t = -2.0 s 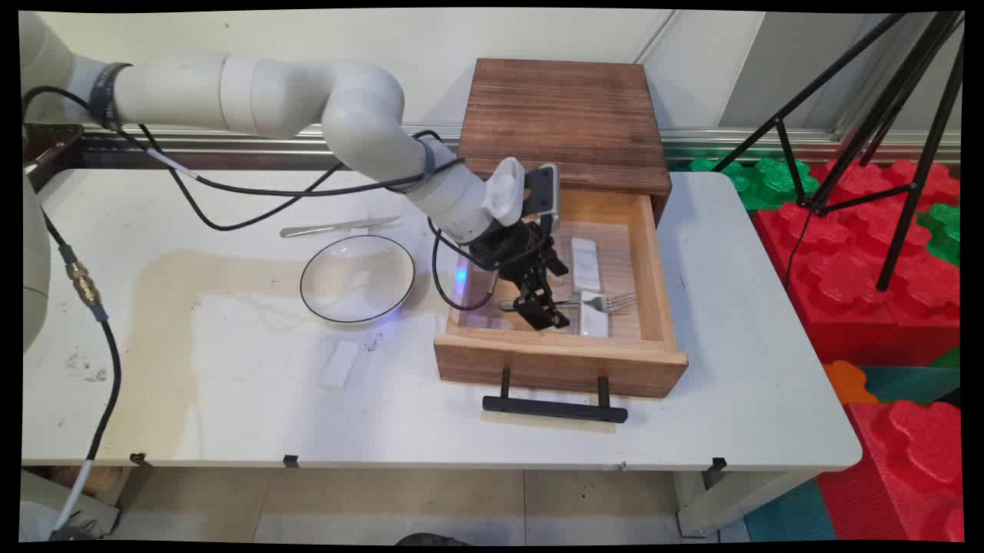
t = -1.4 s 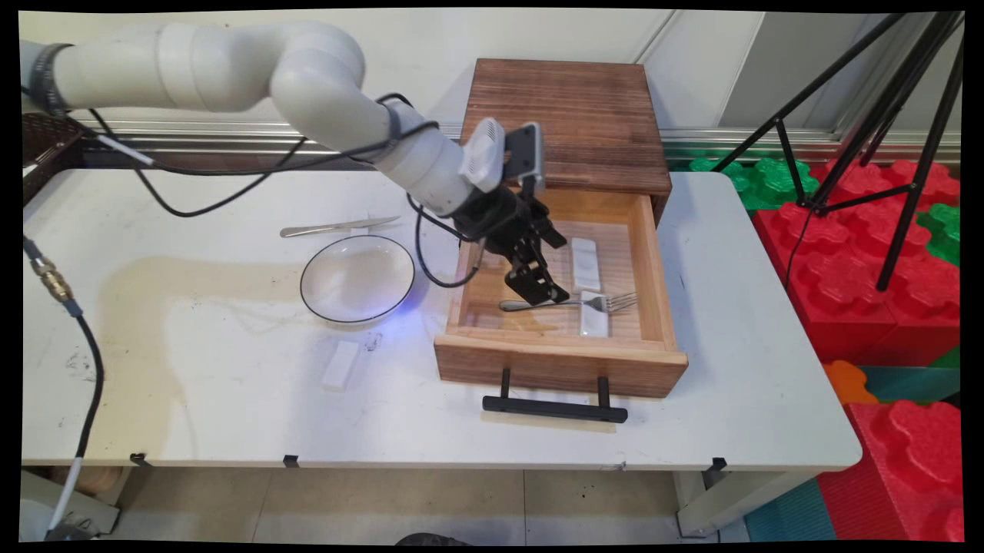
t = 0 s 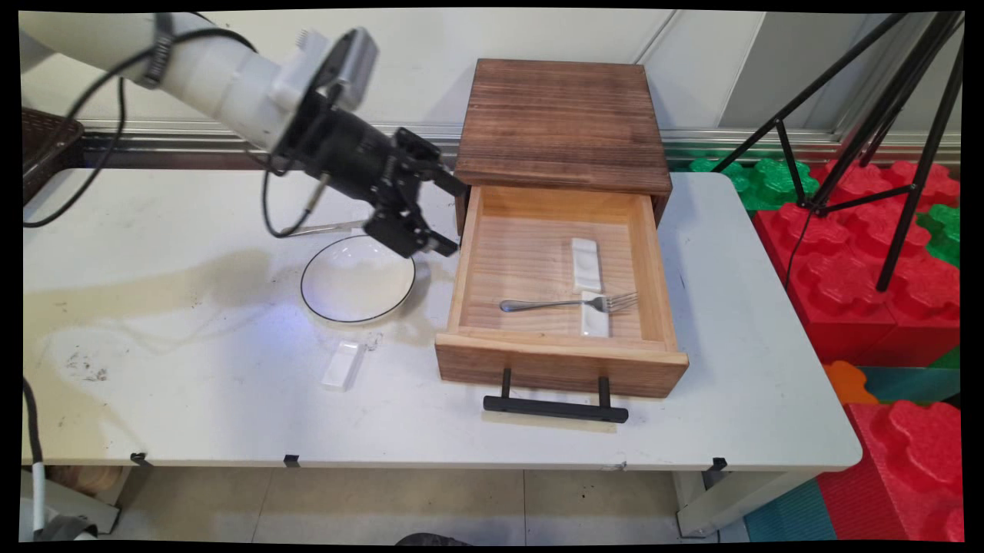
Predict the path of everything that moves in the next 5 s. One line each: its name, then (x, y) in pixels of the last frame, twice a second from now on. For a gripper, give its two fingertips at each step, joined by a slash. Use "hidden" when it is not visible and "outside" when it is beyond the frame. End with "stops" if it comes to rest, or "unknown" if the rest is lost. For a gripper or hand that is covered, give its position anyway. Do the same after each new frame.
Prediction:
black robot gripper: (454, 250)/(464, 190) (414, 239)/(426, 181) (375, 228)/(387, 172) (339, 221)/(350, 167) (309, 221)/(315, 172) (295, 229)/(301, 182) (296, 237)/(302, 192) (306, 238)/(312, 199) (320, 237)/(324, 206) (331, 234)/(334, 213) (333, 231)/(336, 218)

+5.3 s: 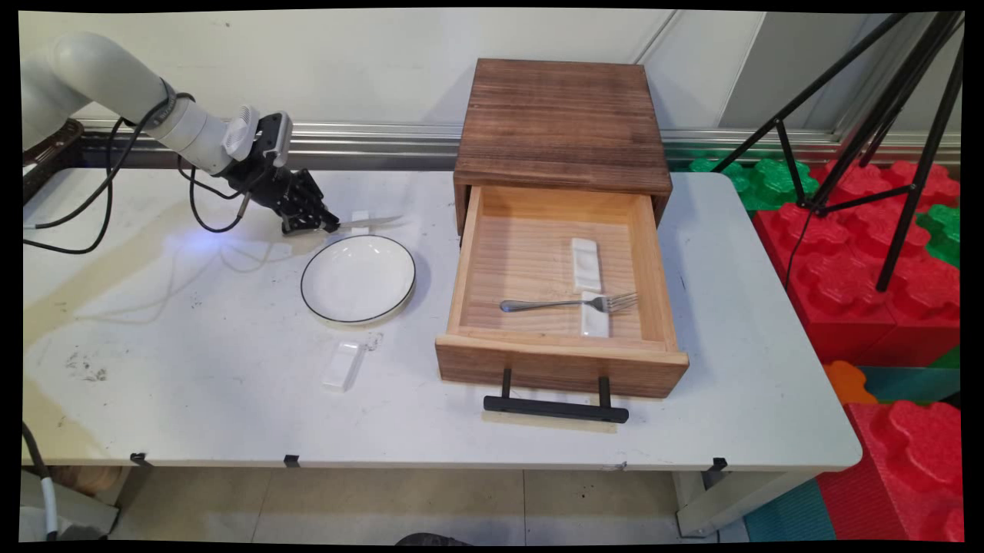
silver table knife: (341, 224) (338, 216) (337, 200) (356, 187) (387, 178) (434, 184) (481, 189) (520, 200) (550, 213) (561, 227) (566, 242)
black robot gripper: (335, 229)/(337, 221) (330, 219)/(333, 211) (327, 206)/(331, 197) (343, 195)/(346, 184) (374, 187)/(377, 177) (419, 193)/(422, 182) (464, 198)/(468, 188) (504, 208)/(507, 197) (536, 221)/(539, 210) (548, 234)/(550, 224) (552, 248)/(554, 238)

